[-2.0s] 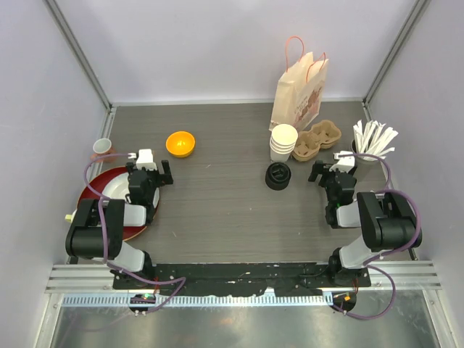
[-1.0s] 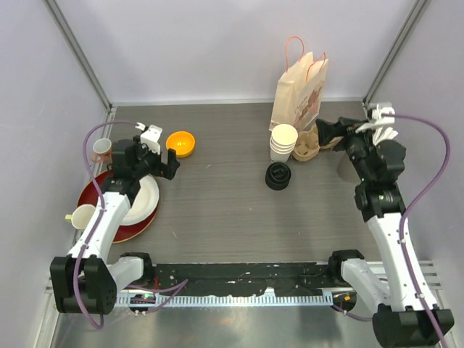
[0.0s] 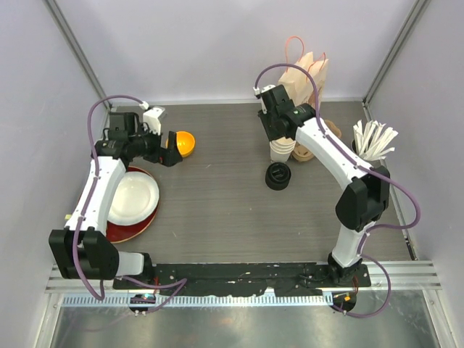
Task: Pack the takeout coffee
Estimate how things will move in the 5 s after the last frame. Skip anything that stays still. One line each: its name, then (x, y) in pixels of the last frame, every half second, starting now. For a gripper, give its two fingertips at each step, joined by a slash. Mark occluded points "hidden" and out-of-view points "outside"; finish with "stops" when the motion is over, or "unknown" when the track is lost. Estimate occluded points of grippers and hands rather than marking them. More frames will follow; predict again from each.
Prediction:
white paper cup: (283, 138) (283, 138) (283, 138) (284, 138) (260, 152) (235, 165) (212, 178) (208, 178) stops
robot's right gripper: (272, 135)/(278, 133) (272, 137)/(277, 135) (274, 137)/(274, 137) (276, 136)/(276, 136) (272, 118)/(272, 118) (223, 139)/(223, 139) (209, 177)/(209, 177) (204, 189)/(205, 179) (231, 133)/(242, 122) (263, 133)/(273, 128) (270, 142)/(274, 141)

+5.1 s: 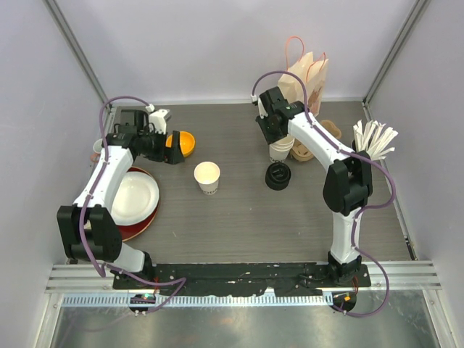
stack of white paper cups: (280, 146) (280, 146) (281, 146) (281, 146) (281, 146) (281, 146) (281, 146) (282, 146) (276, 148) (274, 148) (271, 152)
robot's left gripper: (166, 156)/(184, 160) (165, 156)/(184, 160) (165, 156)/(184, 160) (165, 156)/(184, 160) (165, 156)/(184, 160) (164, 155)/(183, 160) (164, 155)/(183, 159) (164, 155)/(182, 159) (163, 154)/(182, 159) (181, 145)/(198, 152) (243, 141)/(253, 141)

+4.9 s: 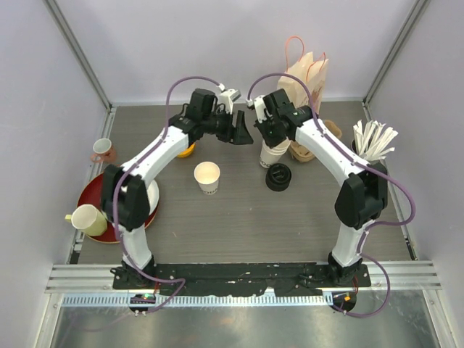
white paper cup: (276, 144) (274, 147) (272, 146) (272, 132) hidden (250, 171) (244, 184) stops
robot's left gripper: (241, 137)/(252, 140) (254, 143)/(263, 140) (256, 152)/(263, 148) (257, 145)/(265, 142) (237, 135)/(249, 133) (179, 124)/(195, 124) (177, 136)/(193, 137) stops
robot's right gripper: (268, 144)/(268, 144) (267, 147)/(267, 147) (267, 146)/(267, 146) (269, 131)/(269, 131) (260, 126)/(260, 126) (248, 177)/(248, 177) (239, 185)/(239, 185) (234, 192)/(239, 182) (273, 153)/(279, 152) (272, 176)/(279, 173) (271, 179)/(276, 177)

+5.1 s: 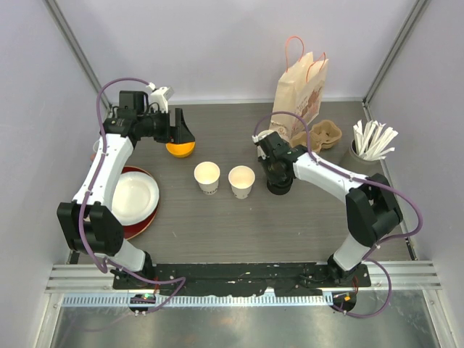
black cup lid: (281, 178) (281, 177) (283, 163) (212, 141) (208, 168) (208, 172) stops
robot's left gripper: (179, 137)/(194, 138) (179, 137)/(195, 139) (176, 137)/(192, 139) (161, 143)/(175, 142) (160, 148)/(174, 147) (161, 149)/(175, 148) (166, 153)/(179, 151) (168, 154)/(181, 152) (177, 155)/(187, 154) (187, 164)/(193, 163) (190, 171)/(196, 169)
robot's right gripper: (272, 180)/(275, 178) (274, 180)/(274, 180) (274, 166)/(274, 166) (206, 146)/(206, 146) (204, 174)/(204, 174) (203, 178)/(203, 178) (202, 178)/(203, 178) (199, 181)/(203, 174) (196, 171)/(202, 163) (224, 154)/(226, 153) (220, 164)/(222, 163)

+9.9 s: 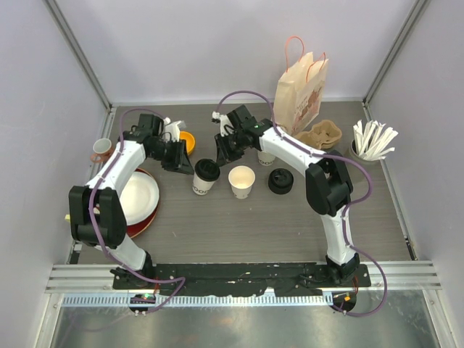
black cup lid: (207, 170) (202, 172) (201, 172) (201, 172) (200, 178) stops
robot's left gripper: (189, 172)/(194, 172) (182, 167)/(186, 166) (187, 156)/(191, 155) (190, 159)/(194, 159) (189, 167)/(192, 167) (179, 169)/(184, 168) (183, 183)/(189, 181) (186, 184)/(191, 181) stops
robot's right gripper: (217, 166)/(220, 165) (208, 159)/(211, 157) (218, 177)/(224, 175) (214, 179)/(219, 178) (214, 172)/(220, 170) (215, 170)/(220, 168) (217, 177)/(222, 175) (213, 174)/(218, 173) (213, 175)/(218, 174) (213, 175)/(217, 174) (217, 172)/(221, 171)

